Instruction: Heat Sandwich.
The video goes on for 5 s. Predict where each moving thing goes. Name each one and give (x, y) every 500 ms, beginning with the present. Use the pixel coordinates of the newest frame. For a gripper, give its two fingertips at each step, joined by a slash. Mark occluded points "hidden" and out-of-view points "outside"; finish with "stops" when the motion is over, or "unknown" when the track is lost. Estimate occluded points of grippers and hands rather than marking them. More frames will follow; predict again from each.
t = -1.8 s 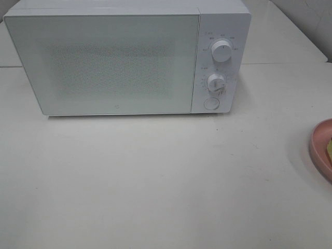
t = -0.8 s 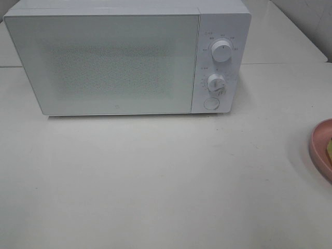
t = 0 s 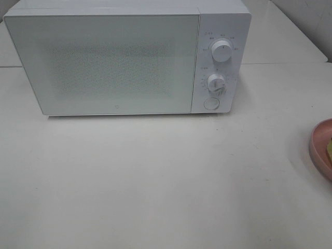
black robot gripper: outside outside outside outside (269, 119)/(273, 119) (252, 121)/(257, 121) (246, 120)/(249, 122) (246, 119)/(249, 122) (248, 120)/(248, 124) (245, 127)/(245, 131) (236, 113)/(236, 117)

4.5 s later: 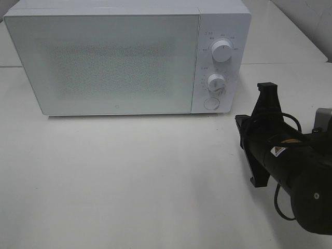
white microwave door: (108, 65) (108, 65) (108, 65) (108, 65) (108, 65) (108, 65) (104, 69) (87, 92) (72, 111) (65, 116) (61, 118)
black robot gripper: (245, 127)/(245, 131) (236, 113)/(236, 117) (228, 110)/(228, 113) (221, 107)/(221, 110) (213, 104)/(213, 107) (212, 103)/(212, 106) (212, 102)/(212, 105) (211, 102)/(211, 105) (211, 102)/(211, 105) (212, 102)/(212, 105) (212, 106)/(213, 109)

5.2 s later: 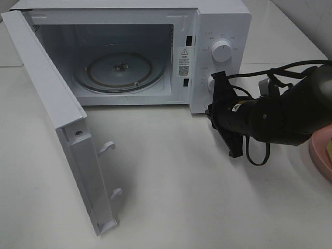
black robot gripper: (212, 108)/(213, 112) (209, 119)/(211, 121) (233, 157)/(237, 157) (272, 158)/(280, 157) (289, 153)/(327, 146) (297, 161)/(331, 153) (296, 166)/(331, 158) (293, 176)/(330, 167) (314, 171)/(322, 164) (315, 170)/(321, 164) (312, 172)/(319, 165)

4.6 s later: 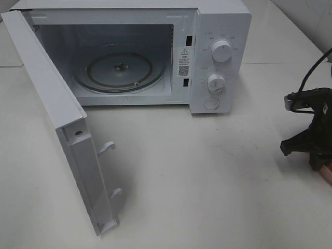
pink plate: (331, 155) (331, 155) (331, 155) (331, 155) (330, 150) (316, 144) (297, 137) (266, 131) (242, 125) (220, 130) (201, 121)
sandwich: hidden hidden (331, 149) (331, 148) hidden hidden (306, 129) (278, 123) (253, 117) (230, 121) (210, 112)
black robot gripper: (315, 170)/(321, 164) (312, 172)/(318, 166) (309, 174)/(316, 168) (310, 178)/(316, 171) (305, 179)/(310, 171) (303, 175)/(307, 167) (301, 169)/(303, 161) (283, 163)/(285, 155) (271, 150)/(271, 143) (257, 155)/(257, 147) (242, 145)/(242, 137)

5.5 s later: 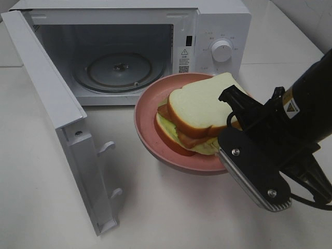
pink plate: (197, 123) (188, 125) (154, 117) (136, 109) (127, 104) (116, 94) (109, 85) (105, 77) (105, 74) (105, 68) (110, 65)
sandwich: (203, 114) (193, 116) (162, 109) (145, 101) (134, 97) (124, 88) (117, 79) (113, 72) (112, 70) (112, 64) (117, 61)
black robot gripper: (242, 143)/(242, 135) (232, 144)/(232, 136) (195, 136)/(195, 129) (173, 126)/(173, 119) (160, 119)/(160, 113) (148, 109)/(148, 103) (137, 101)/(137, 95) (129, 95)/(129, 89) (124, 93)/(124, 88) (121, 88)/(121, 82) (124, 85)/(124, 79)

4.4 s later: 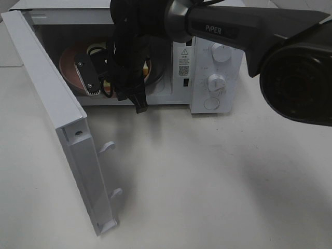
pink plate: (104, 69) (109, 66) (114, 63) (118, 60) (120, 65) stops
sandwich: (112, 65) (116, 62) (120, 59) (125, 56) (127, 59) stops
black robot gripper: (120, 89)/(120, 83) (123, 86)/(123, 80) (127, 82)/(127, 77) (130, 79)/(130, 74) (129, 85)/(129, 79) (128, 94)/(129, 70) (130, 98)/(132, 64) (135, 98)/(137, 60) (146, 103)/(150, 61) (166, 116)/(171, 70) (186, 128)/(193, 80)

